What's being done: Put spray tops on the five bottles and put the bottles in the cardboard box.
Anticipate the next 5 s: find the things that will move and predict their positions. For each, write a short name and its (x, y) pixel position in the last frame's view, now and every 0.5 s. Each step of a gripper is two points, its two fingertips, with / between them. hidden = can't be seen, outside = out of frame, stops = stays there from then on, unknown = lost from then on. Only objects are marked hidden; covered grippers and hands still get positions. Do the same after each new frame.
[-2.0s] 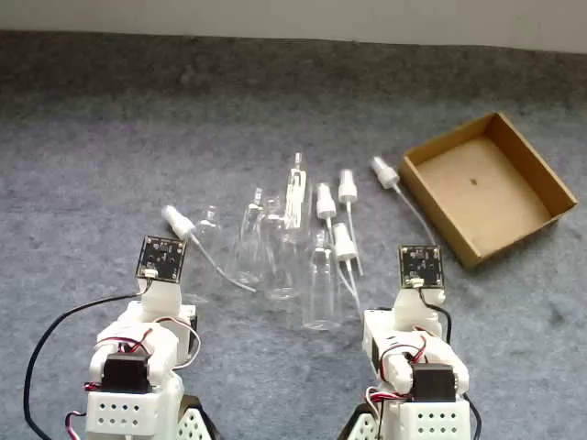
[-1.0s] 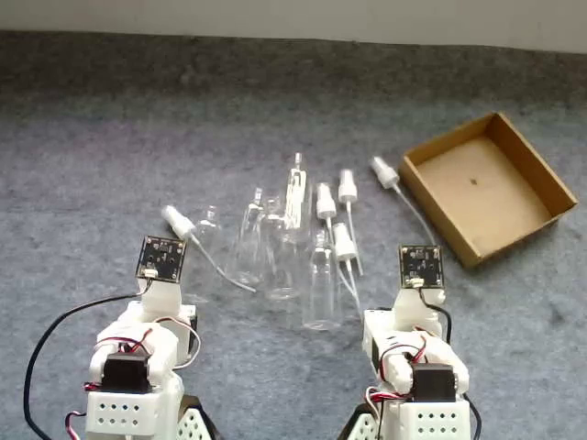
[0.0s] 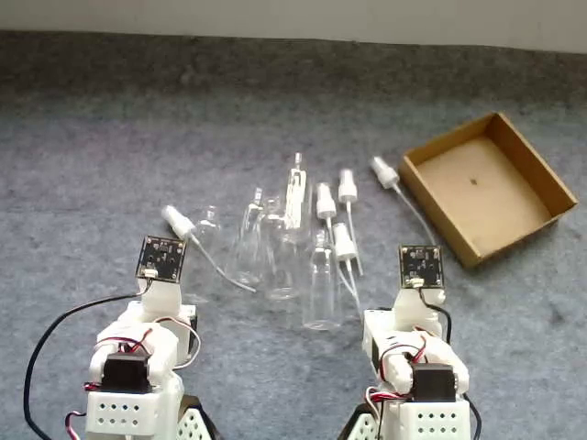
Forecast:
right gripper: (379, 315)/(387, 310) (374, 302)/(382, 293) (370, 270)/(378, 256) (371, 274)/(379, 261) (373, 281)/(382, 270) (375, 289)/(385, 280) (388, 283)/(400, 275) (401, 278)/(415, 270) (415, 272)/(429, 265) (367, 269)/(388, 260) (319, 266)/(347, 255)

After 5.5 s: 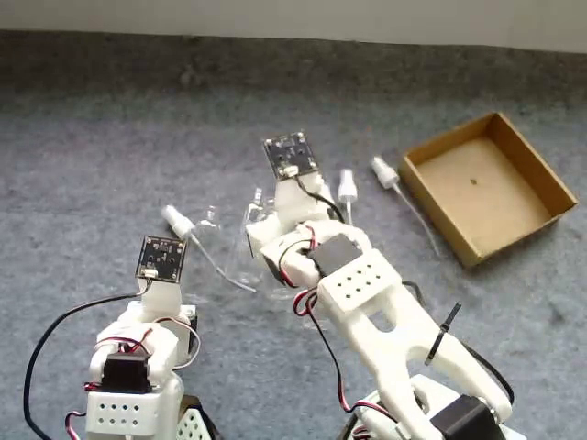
clear plastic bottle: (279, 249) (279, 249) (284, 252) (306, 258) (348, 264) (389, 271) (395, 269) (394, 268) (400, 264) stops
clear plastic bottle: (322, 281) (322, 281) (324, 288) (326, 295) stops
right gripper: (271, 262)/(306, 249) (268, 263)/(307, 254) (271, 264)/(307, 255) (291, 265)/(323, 255) (331, 268)/(363, 259) (371, 272)/(403, 262) (377, 269)/(409, 260) (376, 268)/(408, 259) (382, 263)/(414, 255) stops

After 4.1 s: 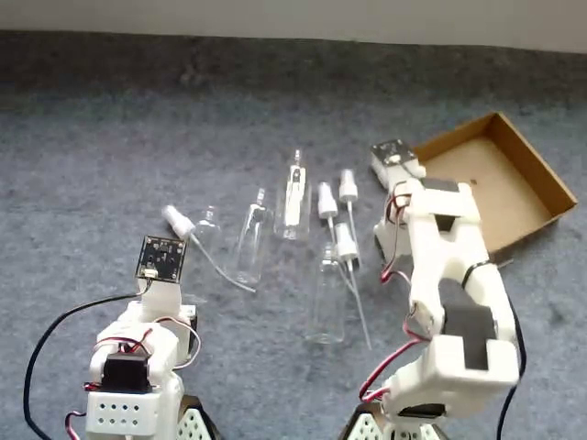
clear plastic bottle: (401, 263) (399, 264) (398, 264) (396, 265) (394, 269) (391, 272) (391, 273) (391, 273) (390, 275) stops
left gripper: (169, 295)/(178, 297) (169, 295)/(178, 297) (169, 295)/(178, 297) (169, 295)/(178, 297) (158, 284)/(167, 286) (147, 274)/(156, 275) (138, 262)/(148, 264) (131, 247)/(145, 247) (145, 236)/(167, 228) (163, 225)/(194, 207) (165, 218)/(186, 204)
right gripper: (383, 262)/(415, 254) (382, 262)/(415, 255) (380, 262)/(414, 256) (378, 261)/(413, 258) (375, 265)/(410, 261) (373, 269)/(408, 265) (372, 269)/(407, 266) (372, 269)/(407, 266) (372, 272)/(406, 268) stops

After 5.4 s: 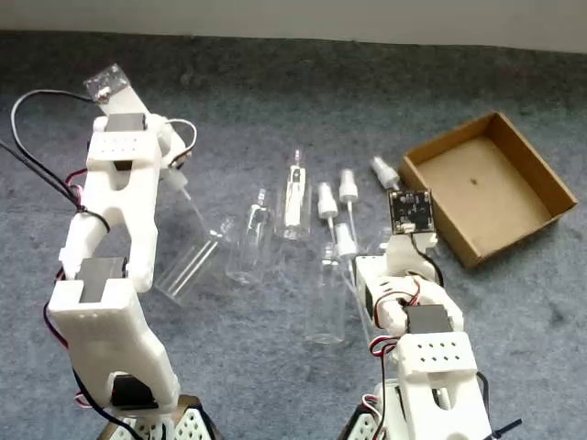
clear plastic bottle: (389, 278) (389, 278) (389, 278) (389, 278) (389, 278) (389, 278) (389, 278) (389, 278) (386, 278) (333, 258) (326, 247)
white spray top with tube: (189, 198) (199, 165) (226, 172) (242, 177) (242, 177) (238, 181) hidden hidden hidden hidden (228, 119)
clear plastic bottle: (326, 295) (326, 295) (326, 295) (326, 295) (326, 295) (326, 295) (326, 295) (326, 295) (326, 295) (308, 294) (308, 293)
white spray top with tube: (351, 273) (351, 273) (351, 273) (351, 273) (351, 273) (351, 273) (351, 273) (351, 273) (351, 273) (337, 275) (337, 275)
left gripper: (162, 180)/(182, 168) (179, 141)/(201, 131) (193, 138)/(216, 135) (212, 140)/(235, 148) (237, 149)/(260, 176) (244, 161)/(271, 192) (248, 167)/(260, 182) (249, 168)/(259, 184) (240, 136)/(256, 151) (218, 108)/(236, 123) (222, 98)/(244, 112)
right gripper: (371, 274)/(405, 270) (371, 274)/(405, 270) (371, 274)/(405, 270) (371, 274)/(405, 270) (371, 274)/(405, 270) (371, 274)/(405, 270) (371, 274)/(405, 270) (371, 274)/(405, 270) (368, 274)/(403, 270) (309, 246)/(345, 233) (297, 229)/(335, 214)

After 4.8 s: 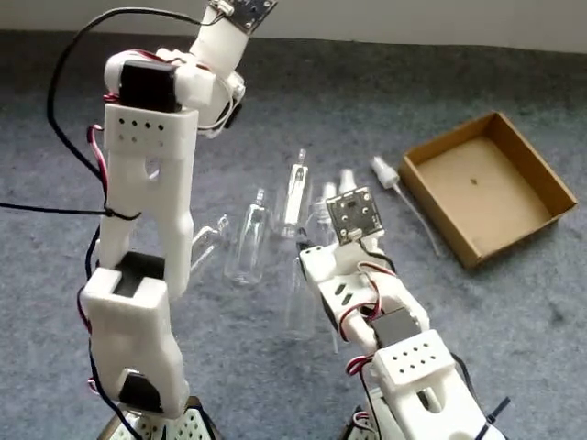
white spray top with tube: (220, 117) (240, 123) (280, 116) (296, 121) (313, 126) (311, 126) (310, 125) (307, 142) (309, 154) (312, 178) (313, 198)
clear plastic bottle: (304, 292) (314, 295) (322, 296) stops
left gripper: (214, 99)/(233, 113) (235, 96)/(260, 111) (276, 83)/(310, 100) (291, 89)/(325, 104) (306, 95)/(340, 109) (298, 96)/(334, 107) (289, 97)/(328, 106) (284, 117)/(323, 126) (288, 128)/(323, 138) (293, 157)/(325, 167) (296, 179)/(326, 188)
right gripper: (301, 229)/(338, 215) (292, 229)/(330, 211) (285, 230)/(324, 210) (288, 231)/(327, 212) stops

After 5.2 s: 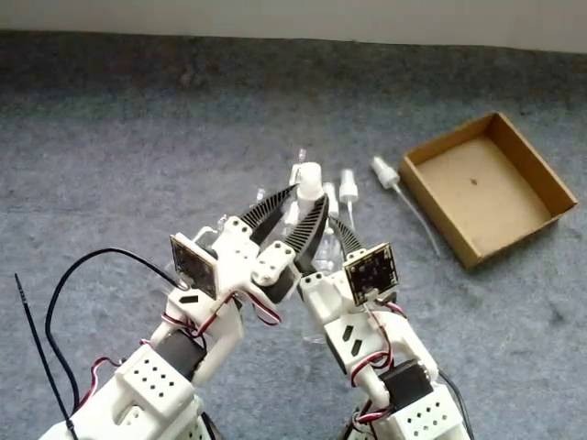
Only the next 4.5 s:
clear plastic bottle: (323, 249) (338, 249) (339, 249) (340, 249) (341, 249) (339, 249) (338, 251) (348, 247) (360, 241) (372, 235)
white spray top with tube: (314, 203) (329, 230) (331, 223) (333, 216) (334, 209) (333, 211) (334, 221) (345, 218) (358, 210) (372, 203)
left gripper: (297, 184)/(326, 194) (311, 213)/(344, 223) (315, 205)/(346, 216) (319, 197)/(349, 209) (322, 189)/(351, 202) (318, 192)/(348, 204) (315, 207)/(353, 224) (296, 222)/(340, 241) (273, 237)/(322, 257) (250, 251)/(304, 273)
right gripper: (292, 235)/(328, 215) (307, 230)/(346, 214) (309, 230)/(347, 213) (310, 229)/(349, 213) (311, 229)/(350, 213) (309, 230)/(348, 213) (309, 232)/(349, 212) (318, 226)/(360, 207) (329, 216)/(374, 201) (341, 207)/(387, 195)

